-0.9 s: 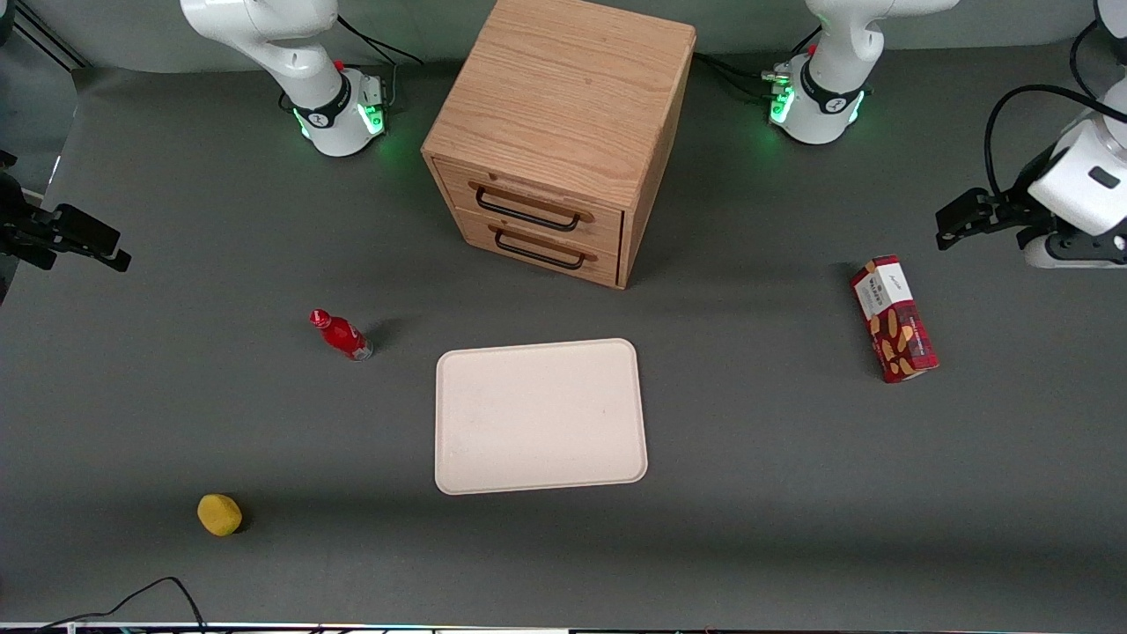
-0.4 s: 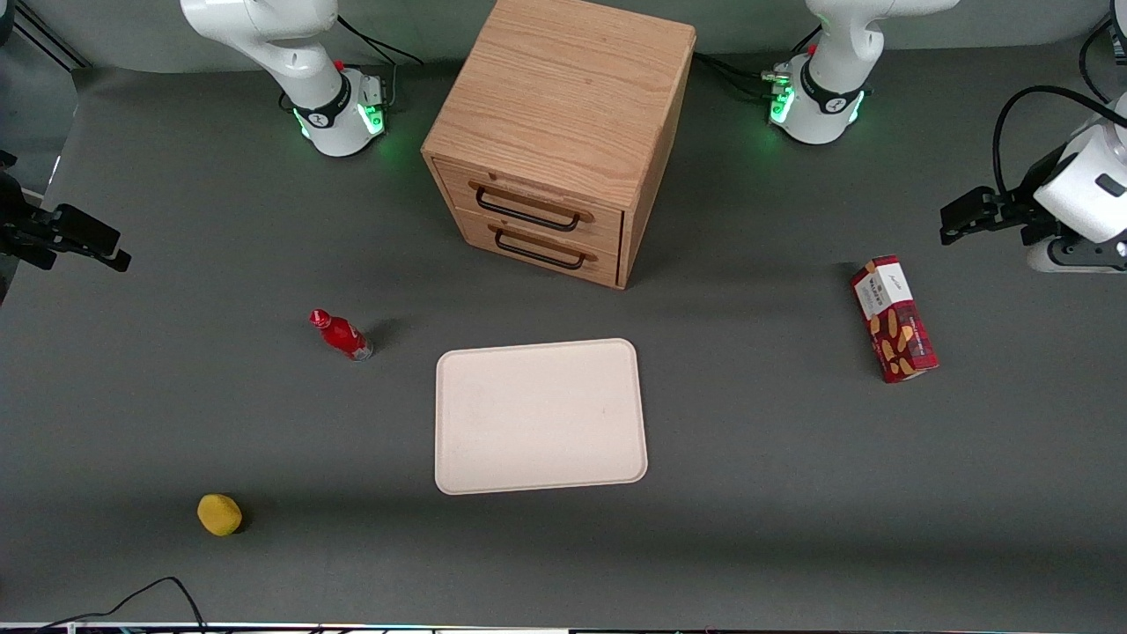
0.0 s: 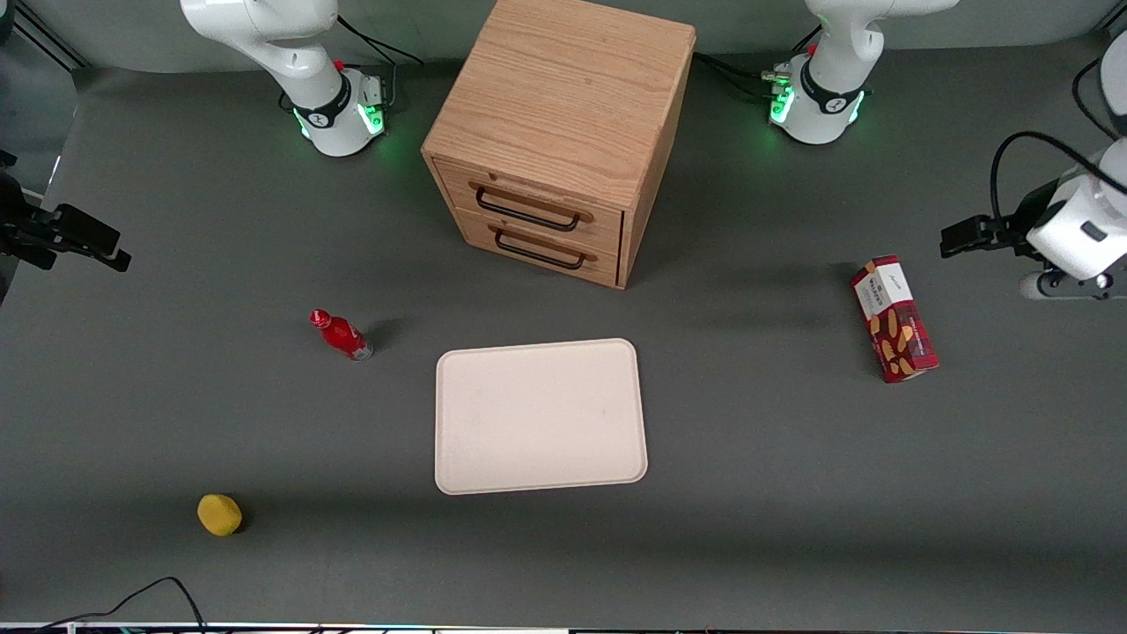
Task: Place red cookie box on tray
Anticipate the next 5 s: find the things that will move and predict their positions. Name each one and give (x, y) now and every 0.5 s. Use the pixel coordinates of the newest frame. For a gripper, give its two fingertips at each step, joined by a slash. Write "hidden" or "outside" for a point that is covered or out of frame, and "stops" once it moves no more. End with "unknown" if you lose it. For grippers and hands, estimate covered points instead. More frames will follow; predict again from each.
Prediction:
red cookie box: (894, 319) (894, 319) (894, 319) (894, 319) (892, 320) (895, 299) (932, 227) (932, 211) (779, 267) (680, 340) (618, 384)
gripper: (946, 250)/(1014, 248) (906, 276)/(962, 272) (880, 296)/(930, 292) (874, 315)/(922, 311) (877, 320)/(904, 318) (882, 306)/(898, 305) (918, 230)/(939, 229) (917, 218)/(940, 216) (761, 275)/(781, 268) (665, 347)/(682, 338) (604, 386)/(620, 378)

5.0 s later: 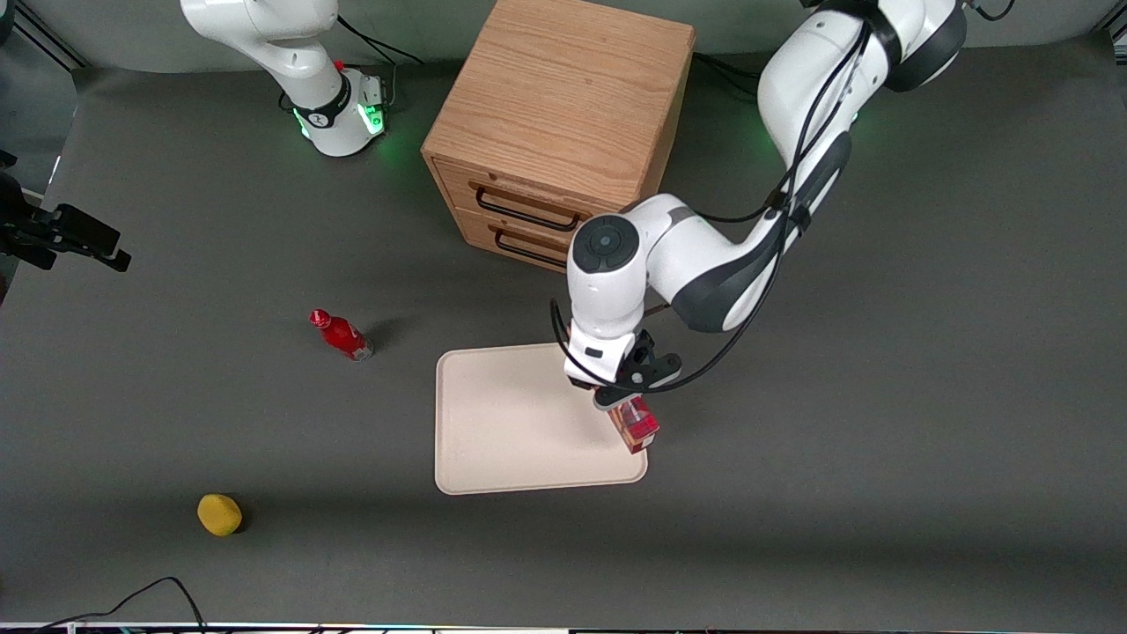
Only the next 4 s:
gripper: (602, 388)/(618, 380) (590, 389)/(606, 382) (590, 393)/(607, 387) (576, 398)/(613, 383) (587, 388)/(635, 369) (646, 345)/(708, 337) (790, 292)/(856, 290) (949, 241)/(1021, 242) (991, 240)/(1068, 240)

